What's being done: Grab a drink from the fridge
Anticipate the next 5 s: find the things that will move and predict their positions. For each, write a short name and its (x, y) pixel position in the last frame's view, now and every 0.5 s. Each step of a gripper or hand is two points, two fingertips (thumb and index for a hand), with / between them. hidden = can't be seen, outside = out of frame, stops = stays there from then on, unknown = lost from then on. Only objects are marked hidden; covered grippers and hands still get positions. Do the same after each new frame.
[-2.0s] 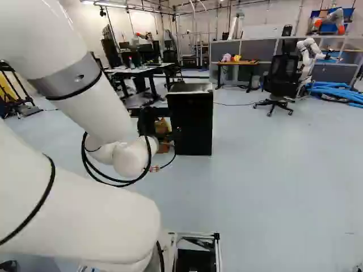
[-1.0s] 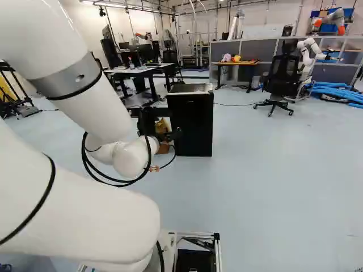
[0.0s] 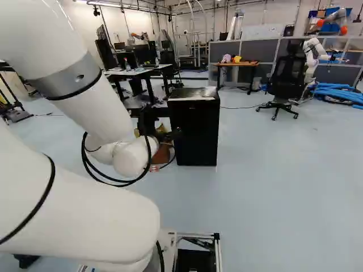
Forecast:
black mini fridge door: (195, 133) (200, 138) (205, 144) (209, 149) stops

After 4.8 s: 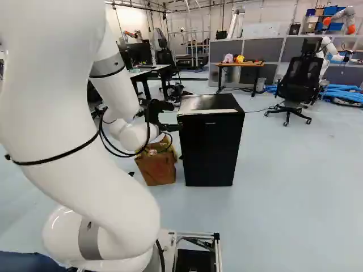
black gripper with orange fingertips: (164, 114)/(182, 125) (164, 117)/(184, 125) (166, 118)/(185, 125) (169, 118)/(187, 125) (170, 117)/(187, 125) (172, 116)/(188, 124) (174, 115)/(189, 123) (176, 115)/(190, 124) (178, 116)/(191, 124) (179, 116)/(192, 125) (179, 117)/(193, 127)
human hand: outside (3, 270)/(10, 266) (6, 266)/(11, 261) (8, 261)/(12, 256) stops

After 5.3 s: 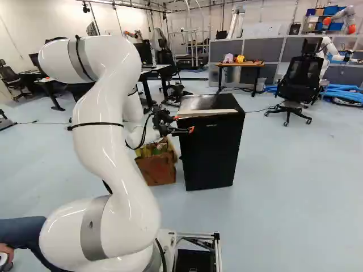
black mini fridge door: (210, 151) (211, 153) (211, 155) (212, 156) (214, 159) (217, 162) (221, 165) (225, 168) (232, 169) (239, 171) (246, 173)
black gripper with orange fingertips: (179, 117)/(194, 128) (180, 121)/(195, 131) (181, 125)/(195, 135) (181, 129)/(196, 141) (185, 133)/(200, 146) (194, 138)/(206, 153) (204, 143)/(215, 161) (215, 148)/(224, 169) (229, 149)/(236, 173) (243, 151)/(247, 177) (258, 152)/(259, 180)

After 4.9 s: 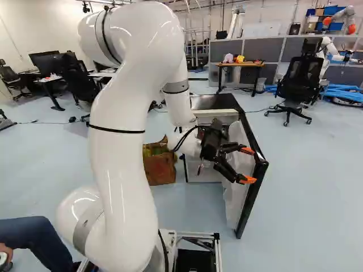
black mini fridge door: (244, 173) (252, 173) (260, 172) (267, 172) stops
black gripper with orange fingertips: (255, 152)/(256, 180) (269, 151)/(271, 180) (282, 150)/(284, 179) (292, 150)/(295, 177) (288, 148)/(296, 175) (272, 141)/(288, 165) (253, 137)/(274, 156) (243, 133)/(262, 146) (231, 128)/(251, 135) (220, 128)/(240, 133) (211, 130)/(231, 134)
human hand: (8, 262)/(12, 257) (8, 262)/(12, 257) (7, 262)/(12, 257) (7, 262)/(11, 257) (6, 262)/(11, 257) (6, 262)/(11, 257) (6, 267)/(11, 262) (7, 271)/(12, 270) outside outside outside

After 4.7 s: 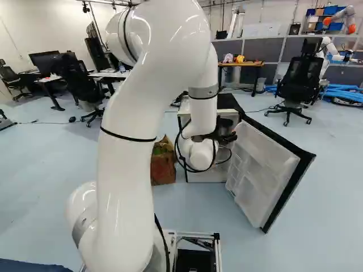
black gripper with orange fingertips: (216, 128)/(235, 133) (208, 131)/(228, 135) (202, 133)/(222, 137) (199, 134)/(218, 137) (198, 135)/(216, 137) (198, 136)/(215, 137) stops

